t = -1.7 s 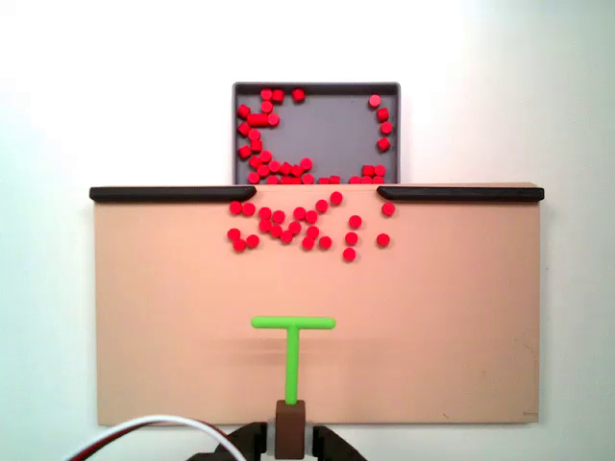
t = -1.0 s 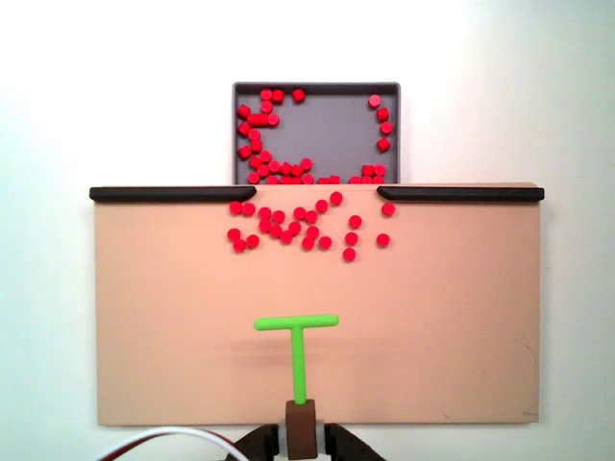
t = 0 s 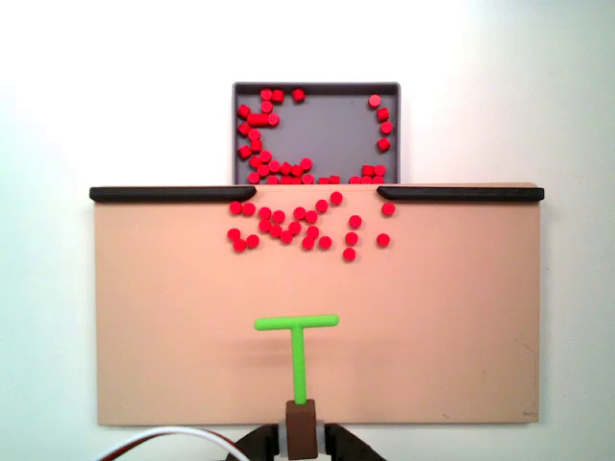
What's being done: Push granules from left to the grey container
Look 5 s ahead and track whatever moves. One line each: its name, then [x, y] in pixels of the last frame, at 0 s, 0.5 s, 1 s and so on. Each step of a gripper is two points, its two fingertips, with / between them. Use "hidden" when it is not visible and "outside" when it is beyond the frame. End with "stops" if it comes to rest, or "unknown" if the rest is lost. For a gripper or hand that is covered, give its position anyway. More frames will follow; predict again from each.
green T-shaped pusher with brown handle: [299, 381] [290, 382] [281, 383] [285, 383] [264, 368] [211, 320] [187, 282] [172, 270] [156, 258] [160, 255] [166, 255]
gripper: [277, 425]/[326, 424] [265, 425]/[312, 427] [254, 425]/[298, 430] [245, 419]/[282, 437] [209, 395]/[238, 426] [153, 335]/[175, 368] [128, 290]/[143, 322] [115, 272]/[127, 306] [103, 255]/[111, 291] [110, 249]/[118, 285] [117, 249]/[126, 283]

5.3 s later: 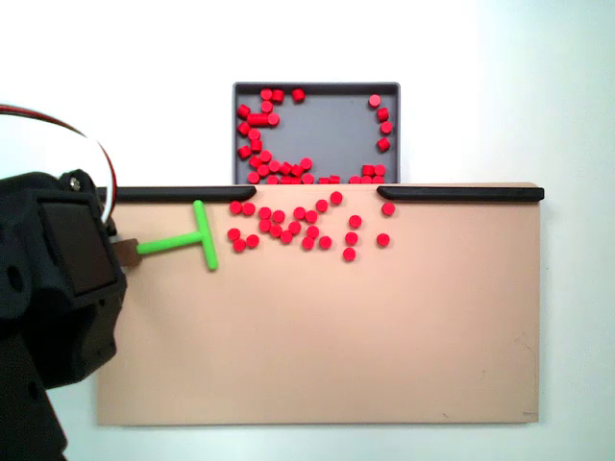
green T-shaped pusher with brown handle: [165, 244] [173, 246] [174, 245] [182, 243] [191, 242] [199, 241] [205, 241] [223, 235] [229, 231] [233, 229] [236, 227]
red granule: [235, 207] [235, 207] [235, 207] [235, 207] [238, 207] [245, 206] [250, 205] [262, 193] [261, 182] hidden hidden
red granule: [249, 208] [249, 208] [249, 208] [249, 208] [251, 208] [257, 208] [261, 206] [274, 198] [275, 197] stops
red granule: [265, 213] [265, 213] [265, 213] [265, 213] [266, 213] [268, 214] [269, 214] [271, 210] [272, 209] [275, 207] [277, 205]
red granule: [279, 217] [279, 217] [279, 217] [279, 217] [279, 217] [279, 217] [281, 218] [285, 216] [286, 215] [289, 213] [291, 211]
red granule: [264, 226] [264, 226] [264, 226] [264, 226] [264, 226] [264, 226] [265, 225] [274, 222] [276, 220] stops
red granule: [276, 230] [276, 230] [276, 230] [276, 230] [276, 230] [276, 230] [276, 230] [284, 229] [286, 228] [290, 226] [294, 224]
red granule: [286, 237] [286, 237] [286, 237] [286, 237] [286, 237] [286, 237] [287, 237] [291, 239] [295, 239] stops
red granule: [294, 228] [294, 228] [294, 228] [294, 228] [294, 228] [294, 228] [294, 228] [295, 228] [298, 227] [302, 225] [306, 224]
red granule: [234, 234] [234, 234] [234, 234] [234, 234] [241, 233] [249, 232] [254, 232] [269, 233] [275, 232] [279, 230] [283, 228]
red granule: [239, 245] [239, 245] [239, 245] [239, 245] [243, 246] [251, 246] [255, 247] [271, 249] [278, 252] [282, 253] [286, 254]
red granule: [253, 241] [253, 241] [253, 241] [253, 241] [255, 241] [260, 239] [263, 238] [279, 240] [283, 241] [285, 240] [287, 239]
gripper: [116, 238]/[125, 272] [124, 239]/[132, 274] [125, 238]/[132, 273] [133, 235]/[140, 269] [143, 233]/[149, 266] [151, 231]/[157, 264] [158, 231]/[164, 264] [180, 224]/[186, 256] [187, 221]/[193, 254] [191, 220]/[198, 253] [195, 220]/[203, 252]

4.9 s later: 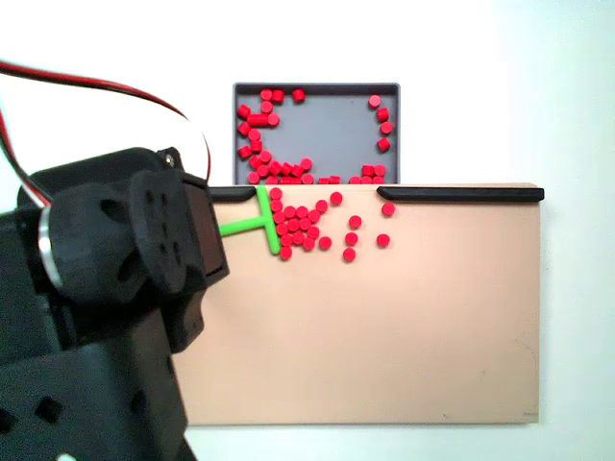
green T-shaped pusher with brown handle: [235, 228] [239, 224] [243, 220] [247, 220] [251, 220] [256, 220] [221, 319] [186, 418] [226, 437] [316, 404] [340, 398]
red granule: [276, 194] [276, 191] [281, 138] [280, 136] stops
red granule: [277, 206] [278, 204] [280, 200] [284, 197] [289, 194] [294, 191] stops
red granule: [290, 212] [292, 209] [296, 206] [299, 202] [302, 198] [306, 194] stops
red granule: [279, 218] [282, 215] [284, 210] [290, 208] [295, 206] [300, 204] stops
red granule: [293, 225] [298, 224] [302, 223] [307, 221] [311, 218] [316, 216] stops
red granule: [298, 237] [302, 235] [307, 233] [310, 234] [313, 235] stops
red granule: [305, 224] [309, 224] [312, 223] [316, 224] [319, 225] stops
red granule: [302, 212] [305, 211] [307, 211] [309, 209] [311, 207] stops
red granule: [313, 216] [317, 215] [319, 214] [322, 213] [325, 212] stops
red granule: [313, 232] [316, 233] [318, 234] [322, 236] [325, 237] stops
red granule: [282, 229] [285, 227] [289, 222] [294, 220] [299, 217] [305, 215] stops
red granule: [286, 240] [290, 237] [294, 233] [299, 231] [304, 229] [309, 227] stops
gripper: [194, 220]/[202, 253] [198, 220]/[208, 252] [203, 219]/[214, 250] [207, 219]/[218, 250] [211, 219]/[223, 250] [215, 219]/[227, 250] outside outside outside [307, 438]/[349, 445] [315, 439]/[358, 445]

